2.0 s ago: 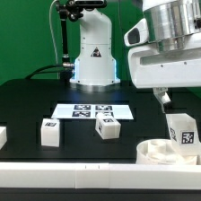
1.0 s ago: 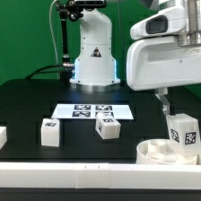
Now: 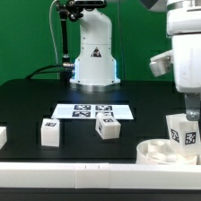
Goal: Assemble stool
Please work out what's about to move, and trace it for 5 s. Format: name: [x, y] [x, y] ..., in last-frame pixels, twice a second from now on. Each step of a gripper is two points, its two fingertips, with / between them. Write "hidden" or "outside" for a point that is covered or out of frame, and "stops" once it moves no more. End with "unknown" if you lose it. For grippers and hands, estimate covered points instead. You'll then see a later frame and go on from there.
white stool leg: [184, 136] [184, 136] [184, 136] [183, 136] [183, 136] [185, 135] [187, 135] [189, 134] [189, 135] stops
gripper: [191, 117]/[198, 110] outside/[185, 116] [199, 129]/[181, 121] [195, 127]/[184, 122] [188, 126]/[190, 121] [187, 125]/[196, 121] [180, 125]/[198, 123] [180, 123]/outside [180, 123]/[199, 126] [183, 121]/[199, 126] [178, 117]/outside

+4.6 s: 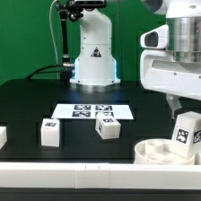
round white stool seat: [165, 155] [164, 155] [164, 155] [164, 155] [164, 155] [164, 155] [164, 155] [164, 155] [164, 155] [164, 155] [160, 154]
gripper: [183, 121]/outside [181, 114]/outside [186, 107]/outside [185, 113]/outside [191, 115]/outside [195, 118]/[199, 109] [199, 119]/[187, 109] outside/[175, 111] [198, 131]/[175, 121] [191, 129]/[178, 123] [181, 128]/[180, 122]

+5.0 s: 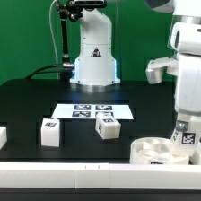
white stool leg: [187, 136] [185, 138] [183, 138] [179, 139] stops
gripper: [181, 128]/[180, 122] [178, 128]/[184, 123] [170, 127]/[186, 123] [167, 126]/[186, 125] [139, 107]/[176, 106] [124, 107]/[161, 106] [110, 109]/[145, 109] [110, 109]/[145, 109] [90, 111]/[125, 111] [88, 112]/[122, 112] [86, 116]/[119, 115]

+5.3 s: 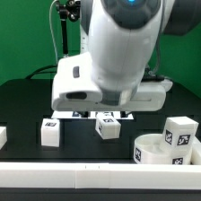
white stool leg: [108, 126] [108, 126] [108, 126] [108, 126] [110, 116] [112, 106] [114, 99] [113, 103] [111, 106] [114, 104] [116, 101]
gripper: [87, 116]/[119, 115] [89, 120]/[120, 120] [88, 128]/[119, 128] [89, 132]/[116, 132] [95, 132]/[111, 132] [98, 119]/[115, 117] [103, 103]/[122, 101] [107, 100]/[127, 98] [102, 106]/[121, 105] [108, 102]/[127, 101] [106, 91]/[125, 92]

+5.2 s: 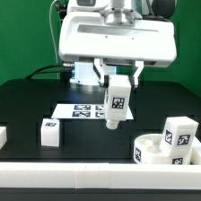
white stool leg: [179, 138] [179, 138] [179, 138] [179, 138] [176, 137] [175, 136] stops
white stool leg: [117, 100] [131, 108] [143, 109] [151, 110] [149, 117] [147, 120] stops
gripper: [109, 86]/[128, 87] [122, 95]/[141, 95] [134, 91]/[153, 92] [143, 98]/[162, 99] [140, 104]/[159, 104] [139, 108]/[158, 108] [139, 108]/[158, 108] [127, 110]/[162, 110] [130, 94]/[167, 93] [130, 91]/[167, 90] [129, 96]/[167, 93]

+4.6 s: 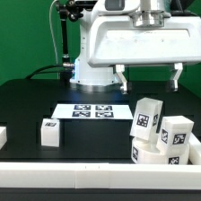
white stool leg: [175, 136] [175, 136] [175, 136] [175, 136] [175, 136] [175, 136] [175, 136] [175, 136] [173, 136] [173, 138] [173, 140]
round white stool seat: [160, 150] [160, 150] [160, 150] [160, 150] [160, 150] [160, 150] [160, 150] [160, 150] [160, 150] [163, 151] [165, 154]
white stool leg: [146, 121] [146, 121] [146, 121] [146, 121] [146, 121] [146, 121] [146, 121] [144, 120] [143, 120] [147, 121] [151, 123]
gripper: [130, 92]/[167, 91] [130, 95]/[167, 93] [131, 93]/[169, 93] [132, 93]/[170, 94] [128, 92]/[164, 96] [131, 99]/[165, 103] [132, 103]/[165, 108] [127, 108]/[153, 111] [132, 108]/[150, 111] [135, 109]/[148, 112] [141, 110]/[146, 114]

